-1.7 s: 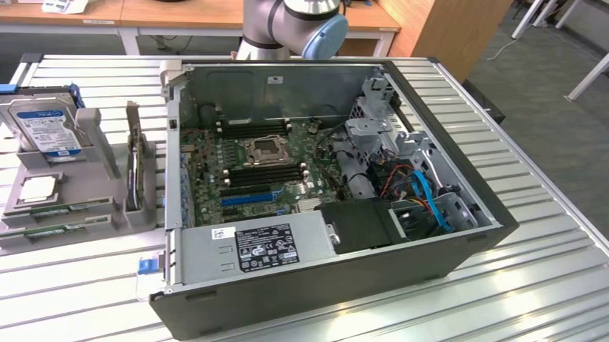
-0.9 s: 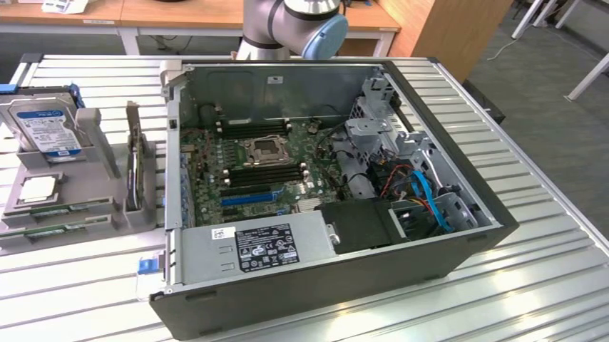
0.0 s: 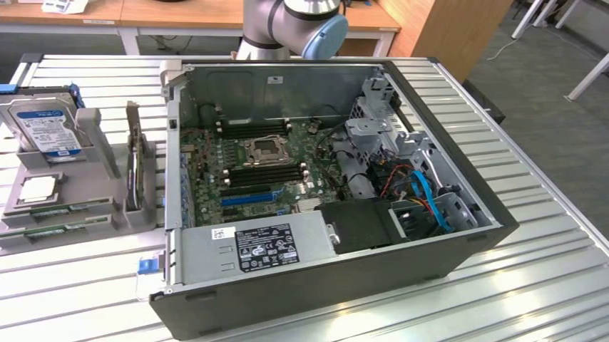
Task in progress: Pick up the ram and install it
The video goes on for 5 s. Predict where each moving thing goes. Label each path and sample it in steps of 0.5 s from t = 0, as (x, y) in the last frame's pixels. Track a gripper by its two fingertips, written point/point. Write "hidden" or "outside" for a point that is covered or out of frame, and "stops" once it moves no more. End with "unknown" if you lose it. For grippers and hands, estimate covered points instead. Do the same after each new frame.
black robot gripper: outside outside outside outside outside outside outside (6, 122)/(0, 136) (8, 125)/(2, 139) (11, 131)/(4, 145) (15, 137)/(8, 150)

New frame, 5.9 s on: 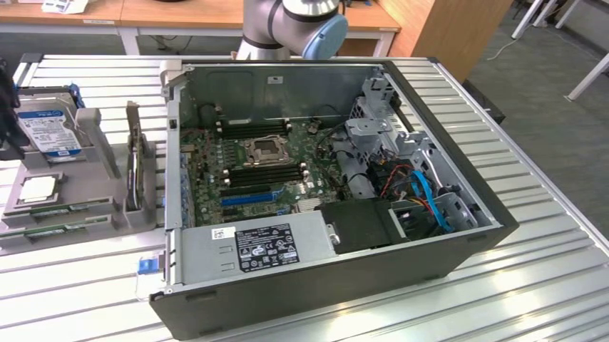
black robot gripper: (21, 145)/(14, 159) (24, 150)/(18, 164) (27, 155)/(21, 169) (30, 159)/(24, 173) (32, 163)/(28, 178) (36, 168)/(30, 182) (38, 172)/(33, 186) (40, 176)/(35, 189) (41, 177)/(36, 190) (40, 180)/(35, 193) (39, 183)/(33, 197)

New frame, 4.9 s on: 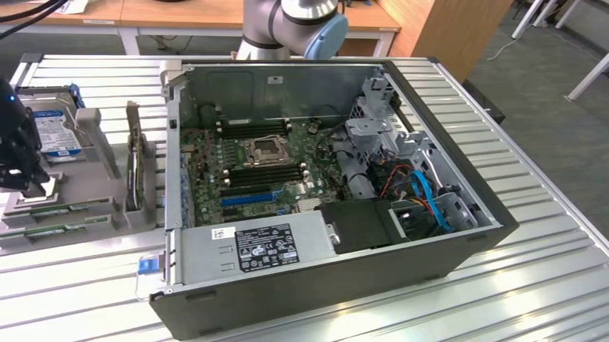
black robot gripper: (39, 182)/(33, 197) (38, 186)/(32, 201) (37, 190)/(31, 205) (36, 194)/(29, 209) (35, 198)/(28, 213) (36, 202)/(29, 217) (38, 206)/(32, 221) (40, 210)/(35, 225) (43, 214)/(37, 229) stops

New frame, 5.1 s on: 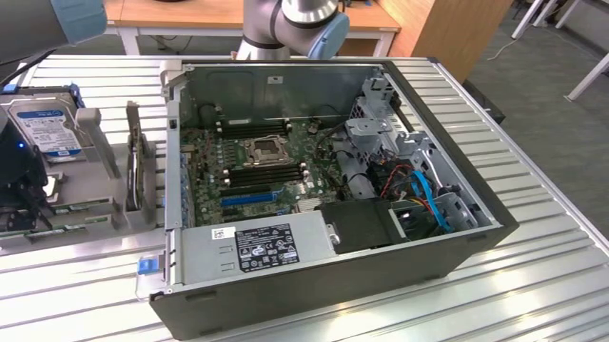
black robot gripper: (45, 217)/(39, 232) (45, 216)/(40, 232) (50, 215)/(44, 230) (57, 213)/(51, 229) (63, 213)/(57, 228) (64, 213)/(58, 228) (65, 215)/(60, 229) (67, 218)/(61, 232) stops

